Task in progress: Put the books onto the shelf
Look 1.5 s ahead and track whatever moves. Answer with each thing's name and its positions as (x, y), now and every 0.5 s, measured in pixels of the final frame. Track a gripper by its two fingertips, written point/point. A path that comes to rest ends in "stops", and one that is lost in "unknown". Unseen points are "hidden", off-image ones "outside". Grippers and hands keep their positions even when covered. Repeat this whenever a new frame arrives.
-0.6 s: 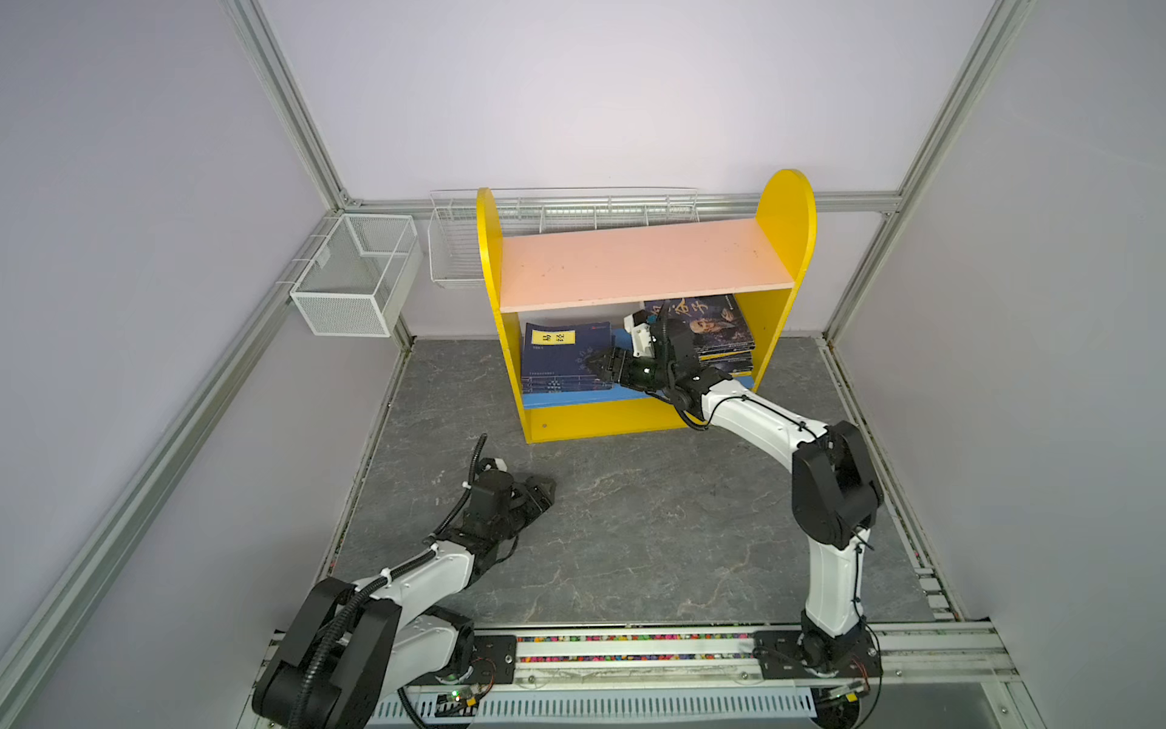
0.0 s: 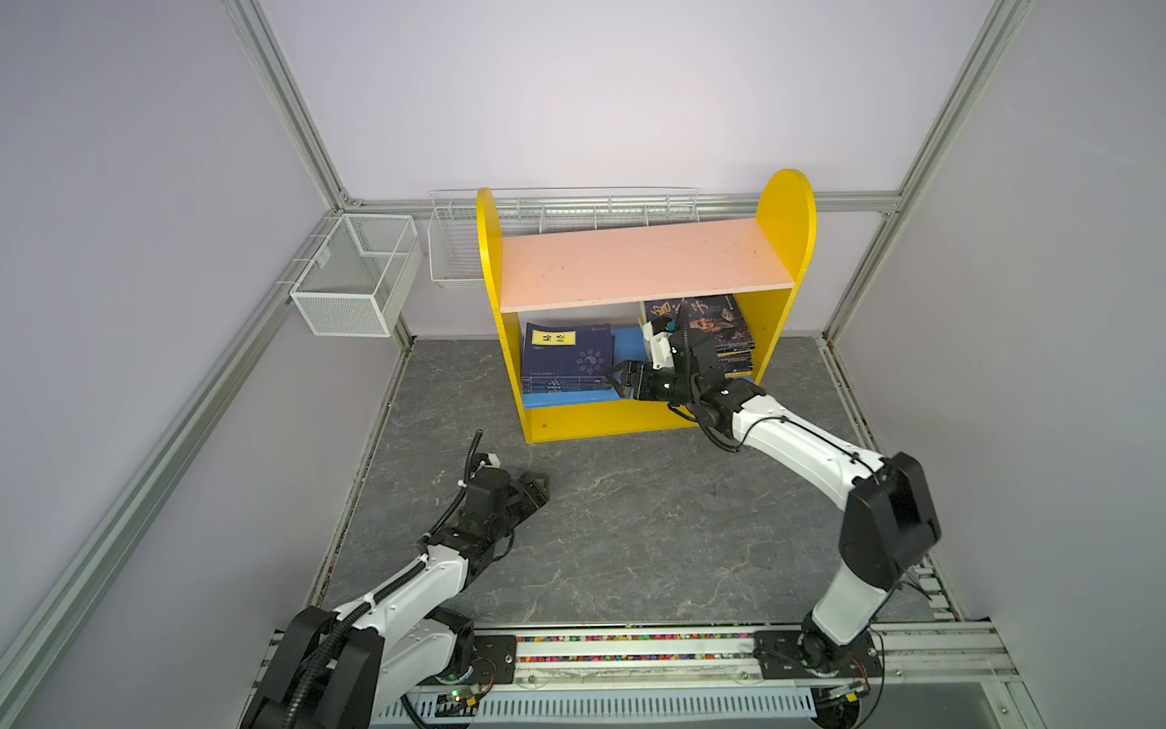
robot's left gripper: (522, 498)/(546, 479) (435, 483)/(475, 449) (395, 478)/(437, 443) (407, 457)/(449, 431)
robot's right gripper: (607, 374)/(636, 376) (739, 413)/(788, 418) (771, 442)/(814, 447) (778, 432)/(820, 437)

